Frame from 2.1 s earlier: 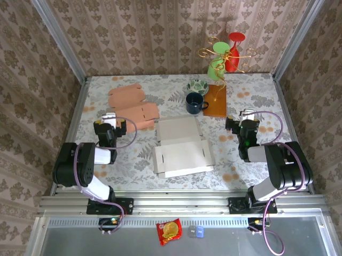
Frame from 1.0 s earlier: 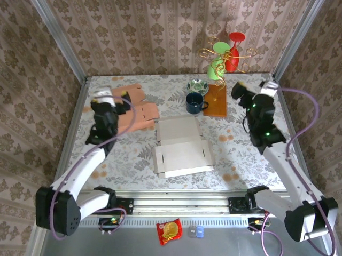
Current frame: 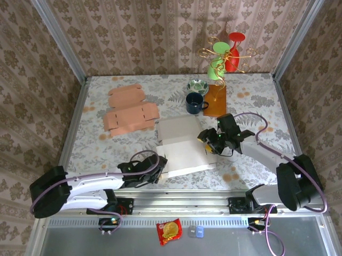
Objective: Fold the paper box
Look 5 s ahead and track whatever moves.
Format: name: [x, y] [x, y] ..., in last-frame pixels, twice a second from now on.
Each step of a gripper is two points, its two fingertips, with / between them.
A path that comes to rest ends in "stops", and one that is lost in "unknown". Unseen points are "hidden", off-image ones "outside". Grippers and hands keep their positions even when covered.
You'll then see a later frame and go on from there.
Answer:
robot's left gripper: [160, 172]/[165, 161] [157, 168]/[162, 157] [140, 142]/[146, 135] [154, 144]/[162, 145] [156, 149]/[163, 153] [151, 141]/[159, 145] [146, 138]/[154, 142] [148, 141]/[157, 145] [157, 150]/[164, 153] [162, 151]/[166, 153] [164, 152]/[164, 152]
robot's right gripper: [199, 139]/[205, 146] [198, 140]/[204, 147] [200, 139]/[206, 146] [201, 141]/[208, 148] [202, 144]/[209, 151] [203, 149]/[209, 155] [196, 149]/[201, 155] [203, 144]/[208, 150] stops

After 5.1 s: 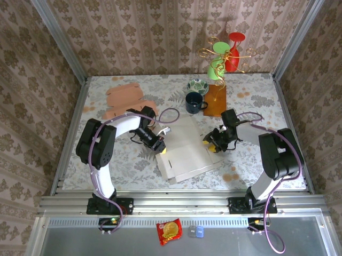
white cardboard box blank: [185, 149] [189, 147] [190, 141] [194, 135] [196, 130] [196, 129] [198, 121] [203, 119] [207, 122] [207, 127] [206, 132]
robot's left gripper: [165, 152]/[165, 152] [168, 145]/[168, 145] [170, 136]/[170, 136] [172, 130]/[172, 130] [171, 127]/[171, 127] [170, 126]/[170, 126] [161, 119]/[166, 116] [154, 110]/[162, 111] [176, 127]/[184, 140] [181, 123]/[188, 132] [182, 122]/[184, 125]
robot's right gripper: [204, 143]/[208, 148] [209, 139]/[216, 150] [201, 150]/[208, 166] [199, 139]/[202, 152] [204, 136]/[205, 142] [204, 136]/[205, 138] [204, 120]/[204, 121] [210, 103]/[210, 104] [212, 109]/[212, 109] [214, 111]/[214, 112] [212, 112]/[212, 113]

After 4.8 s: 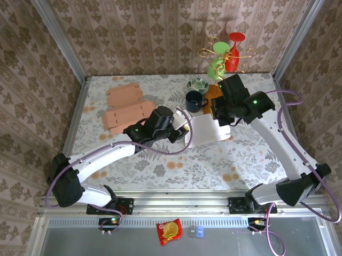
white cardboard box blank: [206, 130] [205, 136] [204, 141] [202, 144] [201, 144] [202, 145] [203, 145] [200, 141] [197, 140] stops
robot's left gripper: [180, 120]/[186, 128] [181, 125]/[181, 125] [175, 132]/[176, 132] [175, 135]/[175, 135] [174, 135]/[174, 135] [174, 135]/[174, 135] [158, 129]/[167, 132] [153, 136]/[160, 137] [154, 139]/[158, 140] [159, 143]/[162, 145] [167, 148]/[171, 151]
robot's right gripper: [213, 112]/[213, 113] [207, 111]/[208, 115] [204, 104]/[207, 118] [198, 107]/[200, 116] [197, 114]/[198, 118] [197, 115]/[197, 116] [194, 118]/[194, 118] [191, 120]/[191, 120] [187, 122]/[187, 123] [186, 126]/[186, 126] [186, 125]/[186, 126]

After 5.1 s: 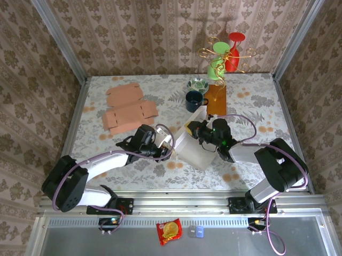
robot's left gripper: [168, 149]/[172, 152] [170, 149]/[174, 152] [170, 147]/[173, 148] [173, 147]/[175, 149] [174, 144]/[177, 146] [171, 141]/[175, 143] [170, 140]/[174, 141] [171, 137]/[173, 137] [172, 135]/[173, 135] [171, 134]/[172, 134] [168, 133]/[168, 133]
robot's right gripper: [186, 125]/[186, 125] [185, 125]/[185, 125] [185, 124]/[185, 124] [185, 123]/[185, 123] [186, 121]/[186, 121] [186, 122]/[186, 122] [186, 122]/[186, 122] [187, 121]/[187, 121] [188, 120]/[188, 120] [188, 122]/[188, 127] [215, 107]/[217, 117]

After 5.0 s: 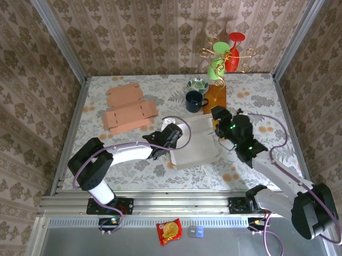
white cardboard box blank: [193, 141] [182, 137] [182, 134] [181, 132] [181, 130] [180, 128] [179, 128] [179, 129] [179, 130] stops
robot's left gripper: [169, 134]/[169, 134] [158, 127]/[158, 127] [156, 124]/[156, 124] [159, 125]/[159, 125] [161, 125]/[161, 125] [161, 124]/[161, 124] [161, 125]/[161, 125] stops
robot's right gripper: [211, 109]/[213, 119] [219, 109]/[223, 114] [211, 113]/[215, 115] [211, 117]/[214, 119] [205, 110]/[208, 111] [200, 111]/[204, 112] [196, 113]/[201, 113] [199, 114]/[202, 113] [198, 115]/[202, 114] stops

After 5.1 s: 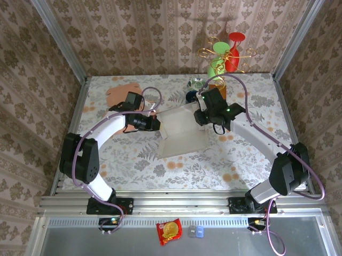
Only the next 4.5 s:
white cardboard box blank: [182, 131] [185, 131] [186, 135] [186, 137] [188, 137] stops
robot's left gripper: [161, 128]/[161, 128] [163, 127]/[163, 127] [165, 129]/[166, 129] [165, 132]/[166, 132] stops
robot's right gripper: [197, 116]/[201, 115] [203, 115]/[203, 115] [207, 119]/[207, 119] [206, 125]/[206, 125] [206, 125]/[210, 125] [210, 125]/[210, 125] [207, 128]/[207, 128] [205, 124]/[209, 124] [205, 123]/[211, 123] [208, 126]/[210, 126]

